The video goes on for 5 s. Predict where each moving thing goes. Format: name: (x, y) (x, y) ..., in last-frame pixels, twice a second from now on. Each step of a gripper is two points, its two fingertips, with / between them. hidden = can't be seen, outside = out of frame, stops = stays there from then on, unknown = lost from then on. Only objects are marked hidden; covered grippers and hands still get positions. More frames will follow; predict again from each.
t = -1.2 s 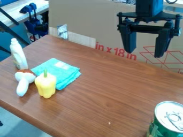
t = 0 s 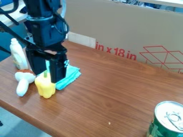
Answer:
yellow bell pepper: (46, 85) (46, 85) (46, 85) (46, 85) (46, 85) (46, 85) (57, 81) (71, 76) (96, 77) (131, 85) (138, 85)
black robot gripper: (39, 74)/(57, 82) (37, 74)/(53, 82) (35, 74)/(49, 82) (34, 73)/(47, 81) (37, 73)/(49, 81) (40, 73)/(50, 80) (53, 70)/(60, 74) (69, 65)/(74, 68) (95, 67)/(98, 69) (131, 75)/(133, 78) (137, 75)/(140, 78)

